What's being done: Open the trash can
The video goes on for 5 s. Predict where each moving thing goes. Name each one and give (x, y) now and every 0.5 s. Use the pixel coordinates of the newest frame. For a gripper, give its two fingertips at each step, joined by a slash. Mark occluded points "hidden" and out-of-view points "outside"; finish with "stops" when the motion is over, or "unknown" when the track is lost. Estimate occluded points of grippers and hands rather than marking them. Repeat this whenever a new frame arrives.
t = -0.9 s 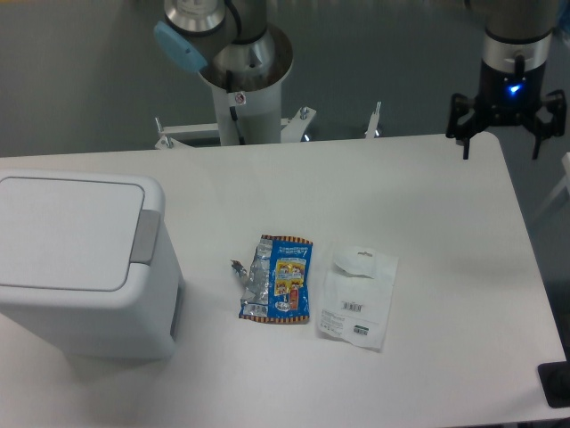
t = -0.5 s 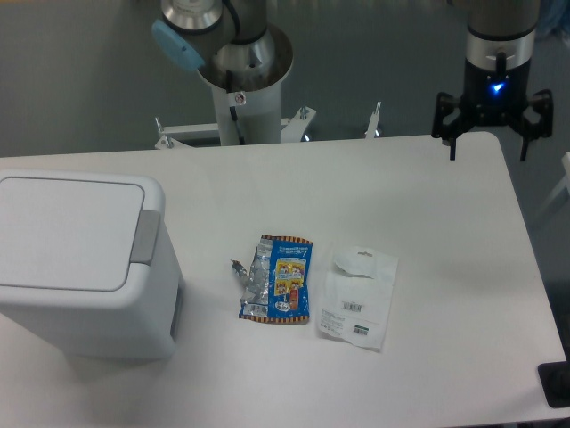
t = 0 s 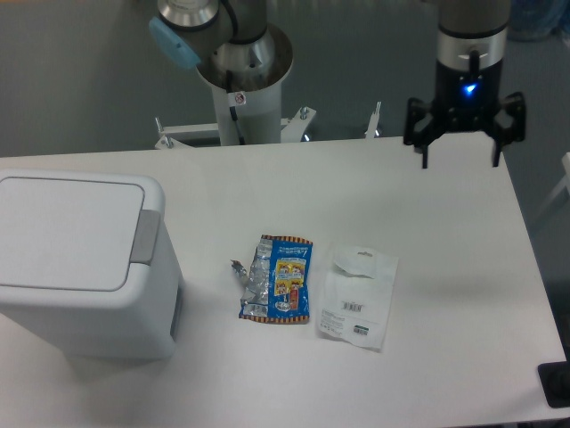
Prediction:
white trash can lid: (66, 233) (66, 233) (66, 233) (66, 233) (66, 233) (66, 233) (66, 233) (46, 223) (27, 213) (7, 203) (7, 203)
gripper: (497, 161)/(431, 163) (433, 190)/(370, 197) (379, 211)/(322, 225) (300, 223)/(236, 230) (248, 232)/(181, 234) (222, 245)/(153, 244) (220, 244)/(152, 244) (220, 245)/(153, 244) (220, 244)/(153, 243) (258, 236)/(189, 239) (372, 236)/(309, 248)

